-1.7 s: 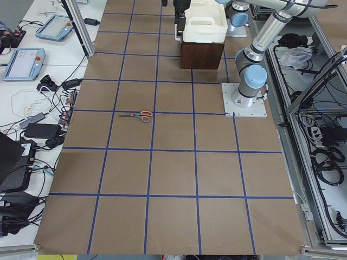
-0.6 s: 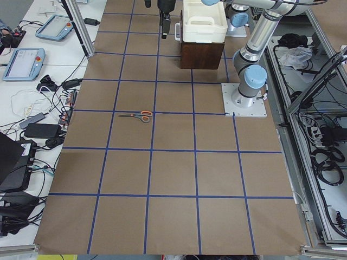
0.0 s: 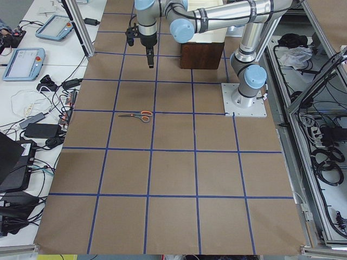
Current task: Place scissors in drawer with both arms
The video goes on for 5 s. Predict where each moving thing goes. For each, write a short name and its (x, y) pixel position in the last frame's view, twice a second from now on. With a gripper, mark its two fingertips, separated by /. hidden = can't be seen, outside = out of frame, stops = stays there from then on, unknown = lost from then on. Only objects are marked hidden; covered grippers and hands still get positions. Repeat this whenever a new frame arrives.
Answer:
robot's left gripper: (152, 66)/(151, 54) (148, 94)/(148, 81) (142, 111)/(143, 99) (141, 118)/(142, 106) (138, 120)/(139, 108) (136, 122)/(137, 110) (136, 121)/(138, 111) (136, 121)/(137, 111) (136, 121)/(137, 111) stops
robot's right gripper: outside (156, 11)/(167, 6) (158, 24)/(170, 19) (159, 31)/(171, 26) (161, 35)/(173, 30) (165, 36)/(176, 30) stops

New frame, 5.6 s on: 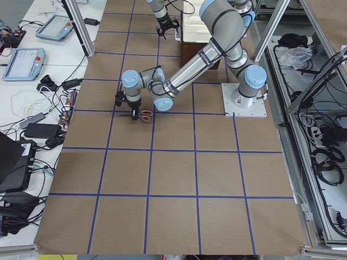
orange-handled scissors: (139, 115) (142, 106) (145, 93) (148, 73) (153, 55) (157, 38) (159, 35) stops
wooden drawer with white handle: (192, 35) (192, 35) (192, 35) (190, 35) (188, 35) (185, 35) (181, 35) (178, 35) (175, 35) (173, 35) (171, 35)
robot's left gripper: (137, 118)/(137, 113) (139, 112)/(139, 107) (144, 97)/(145, 92) (147, 75)/(147, 70) (150, 52)/(151, 48) (155, 42)/(155, 37) (156, 40)/(156, 36) (156, 39)/(157, 35) stops
robot's right gripper: (166, 39)/(177, 33) (167, 40)/(178, 34) (166, 41)/(177, 35) (162, 40)/(174, 35) (161, 40)/(172, 35) (158, 40)/(169, 35) (154, 41)/(165, 36) (151, 40)/(162, 35) (149, 40)/(160, 35) (146, 40)/(157, 35) (144, 39)/(156, 35)

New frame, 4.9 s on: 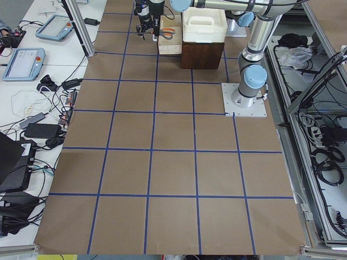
robot's left gripper: (157, 37)/(157, 33) (157, 37)/(157, 33) (157, 37)/(157, 32) (156, 35)/(156, 30) (156, 35)/(157, 30) (156, 34)/(157, 29) (155, 34)/(158, 30) (155, 35)/(161, 33) (157, 35)/(163, 34) (158, 33)/(164, 33) (162, 28)/(168, 28)
robot's right gripper: (145, 40)/(156, 35) (143, 39)/(154, 34) (143, 39)/(154, 34) (144, 32)/(155, 27) (144, 15)/(153, 9) outside outside outside outside outside outside

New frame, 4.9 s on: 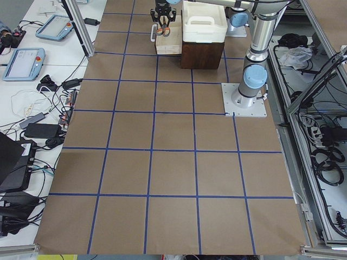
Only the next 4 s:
orange-handled scissors: (164, 28) (165, 29) (166, 29) (169, 30) (171, 32) (172, 35) stops
robot's left gripper: (161, 28)/(167, 28) (163, 27)/(169, 26) (165, 28)/(171, 28) (168, 28)/(174, 27) (170, 28)/(175, 28) (167, 27)/(178, 26) (162, 26)/(175, 25) (151, 26)/(165, 24) (148, 26)/(159, 20)

